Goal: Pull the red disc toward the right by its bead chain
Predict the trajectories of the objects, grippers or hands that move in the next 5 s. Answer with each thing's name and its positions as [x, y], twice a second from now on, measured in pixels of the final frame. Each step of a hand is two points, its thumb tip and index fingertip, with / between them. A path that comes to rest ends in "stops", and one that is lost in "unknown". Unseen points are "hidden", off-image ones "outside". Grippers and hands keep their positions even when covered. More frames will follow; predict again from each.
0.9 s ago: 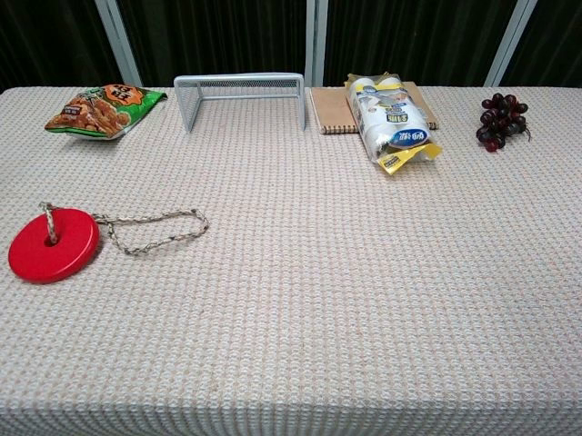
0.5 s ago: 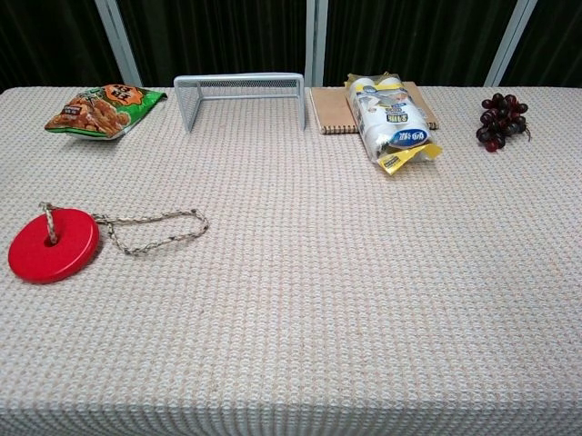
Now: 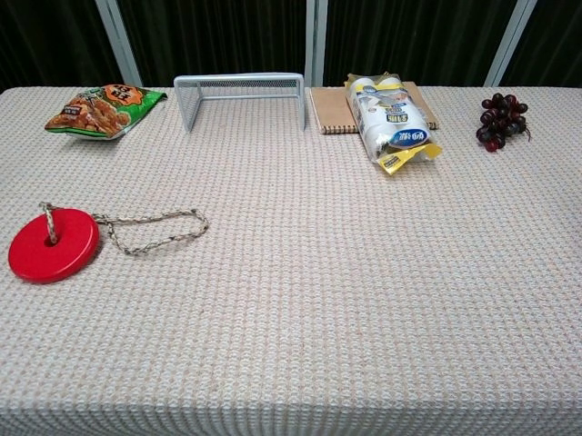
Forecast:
red disc with cord loop: [54, 245] [54, 245] [54, 245] [54, 245] [54, 245] [54, 245] [54, 245] [55, 245] [63, 244] [142, 238] [376, 231]
silver and black robot hand: outside [406, 223]/[330, 145] [274, 246]/[205, 197] [235, 270]/[171, 227] [225, 276]/[167, 237] [220, 268]/[184, 242] [225, 251]/[224, 254] [238, 227]/[253, 242] [255, 174]/[270, 192] [316, 134]/[334, 155] outside

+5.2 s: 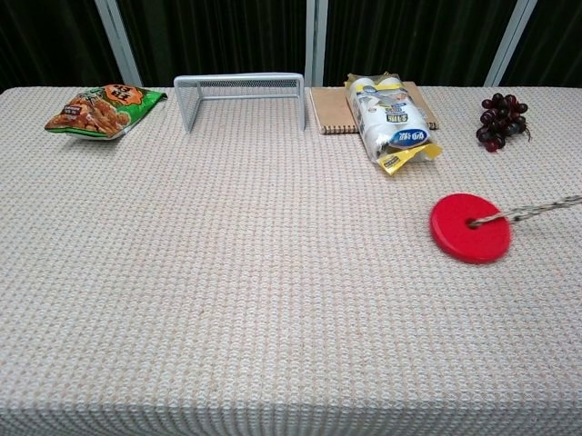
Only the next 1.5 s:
red disc with cord loop: [470, 228] [556, 225] stops

